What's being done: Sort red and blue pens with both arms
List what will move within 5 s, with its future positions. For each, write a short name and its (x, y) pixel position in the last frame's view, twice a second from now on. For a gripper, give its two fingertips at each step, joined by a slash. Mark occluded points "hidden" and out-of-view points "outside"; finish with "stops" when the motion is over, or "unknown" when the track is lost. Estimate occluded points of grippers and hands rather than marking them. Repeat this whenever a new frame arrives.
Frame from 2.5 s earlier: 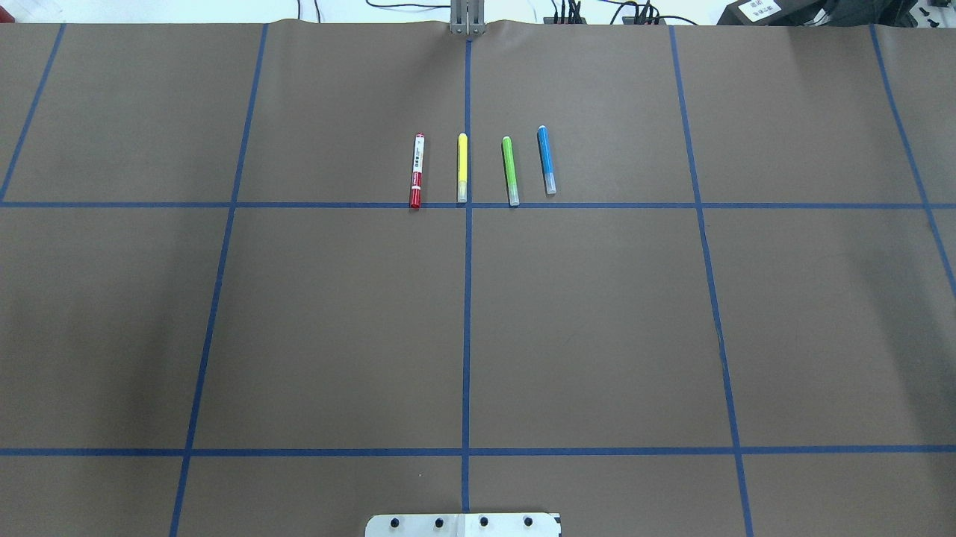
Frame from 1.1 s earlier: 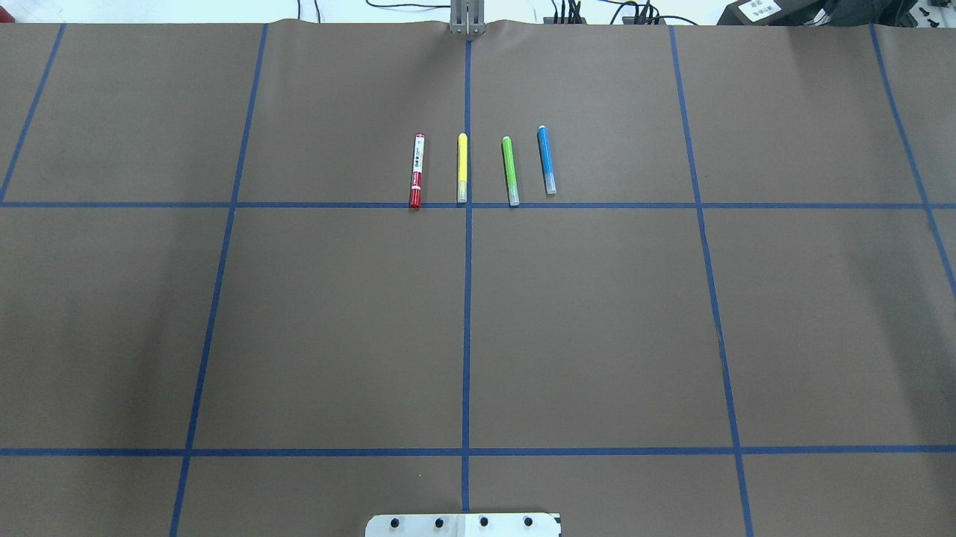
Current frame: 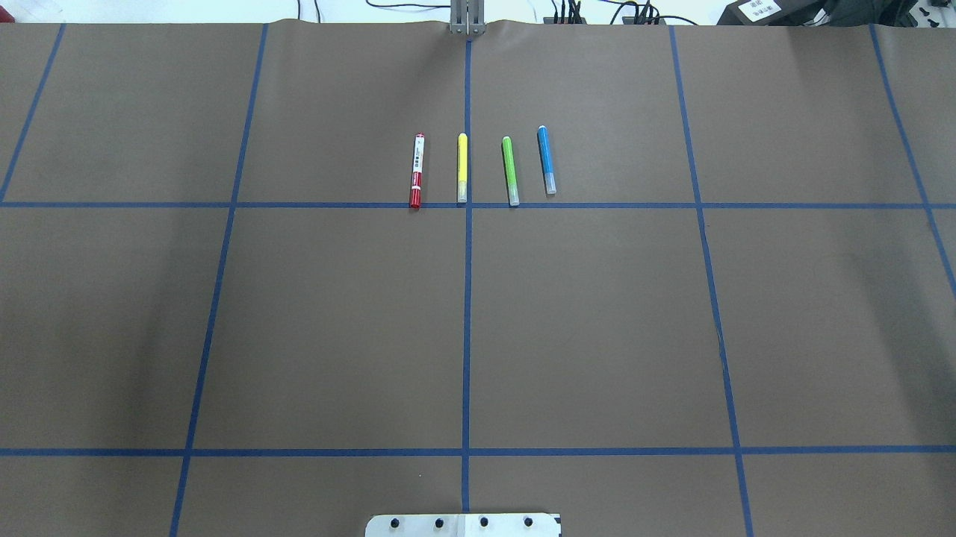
robot's left gripper: outside outside outside/(26, 69) (137, 80)/(187, 99) (271, 98)/(323, 109) (358, 129)/(409, 136) (385, 164)/(429, 168) (391, 179)/(429, 183) (398, 189)/(428, 193) (402, 193)/(425, 196) (405, 196)/(422, 198)
robot's right gripper: outside outside (848, 137)/(908, 144) (749, 147)/(805, 147) (707, 168)/(761, 165) (681, 178)/(734, 175) (678, 179)/(730, 176) (674, 176)/(726, 173) (671, 174)/(723, 171) stops

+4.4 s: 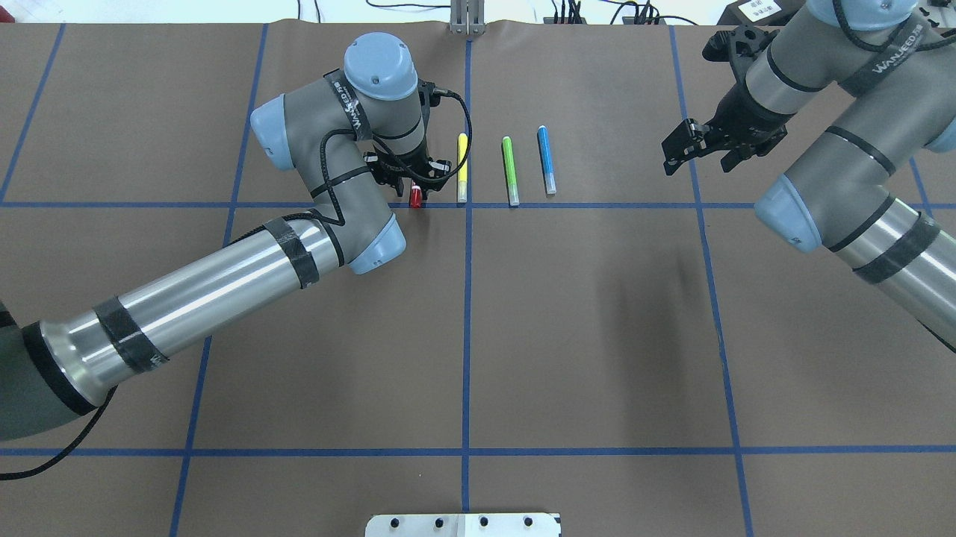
red and white marker: (417, 172) (417, 172) (418, 171) (346, 125) (265, 79) (194, 42) (179, 34) stops
robot's left gripper: (402, 192)/(425, 195) (405, 195)/(423, 198) (409, 195)/(420, 197) (370, 155)/(380, 156) (257, 107)/(267, 107) (181, 69)/(191, 70) (165, 62)/(176, 62) stops
robot's right gripper: (668, 171)/(720, 168) (667, 171)/(719, 168) (667, 170)/(720, 167) (648, 155)/(701, 153) (576, 133)/(631, 135) (533, 144)/(586, 147) (535, 162)/(578, 162) (547, 173)/(576, 170) (545, 183)/(572, 179) stops

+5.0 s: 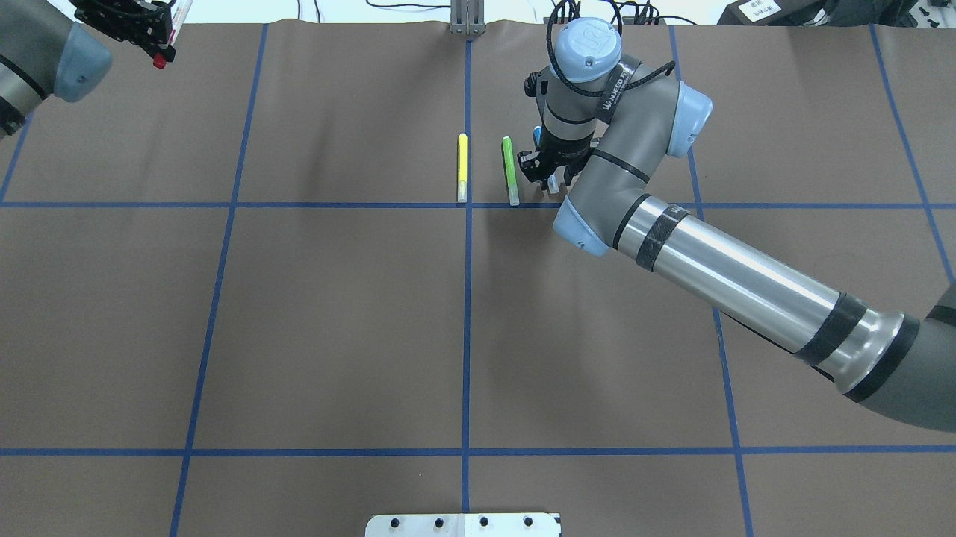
red and white marker: (175, 30) (174, 30) (173, 30) (172, 29) (172, 28) (172, 28) (172, 28) (169, 30) (122, 27) (54, 19) hidden
blue pen: (545, 160) (545, 160) (545, 160) (545, 160) (545, 160) (546, 160) (548, 160) (551, 133) (602, 112) (708, 118) (856, 152)
robot's left gripper: (163, 58)/(173, 59) (161, 57)/(171, 58) (161, 57)/(171, 58) (160, 56)/(170, 57) (159, 56)/(169, 56) (159, 56)/(169, 56) (159, 56)/(169, 56) (157, 57)/(167, 58) (114, 57)/(125, 58) (19, 39)/(31, 42) outside
robot's right gripper: (544, 186)/(566, 182) (542, 184)/(563, 180) (543, 184)/(563, 180) (545, 184)/(563, 181) (540, 184)/(557, 181) (541, 185)/(558, 181) (545, 185)/(558, 182) (548, 161)/(557, 160) (587, 140)/(597, 139) (704, 146)/(715, 142) (870, 178)/(880, 173)

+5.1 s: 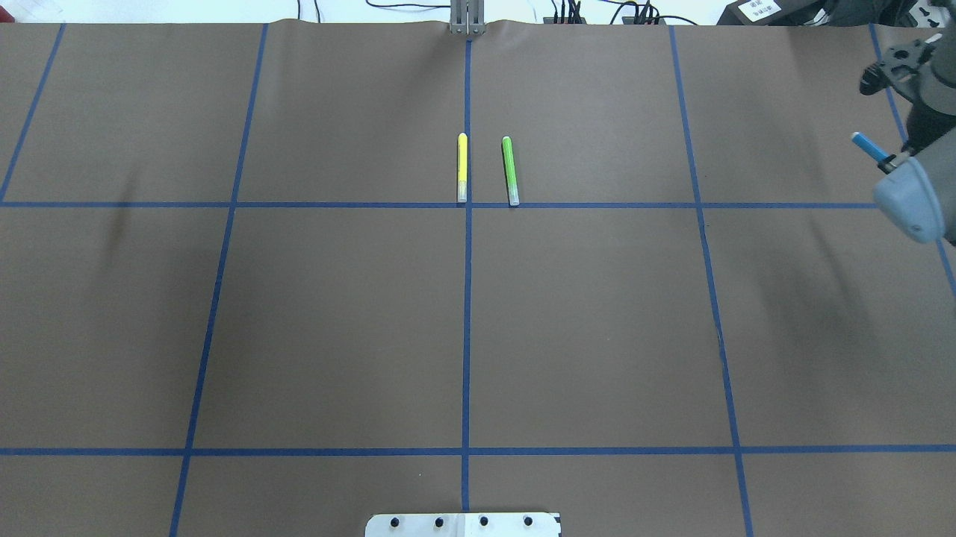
robot's right gripper: (904, 190)/(914, 184) outside outside outside outside outside outside outside outside outside outside

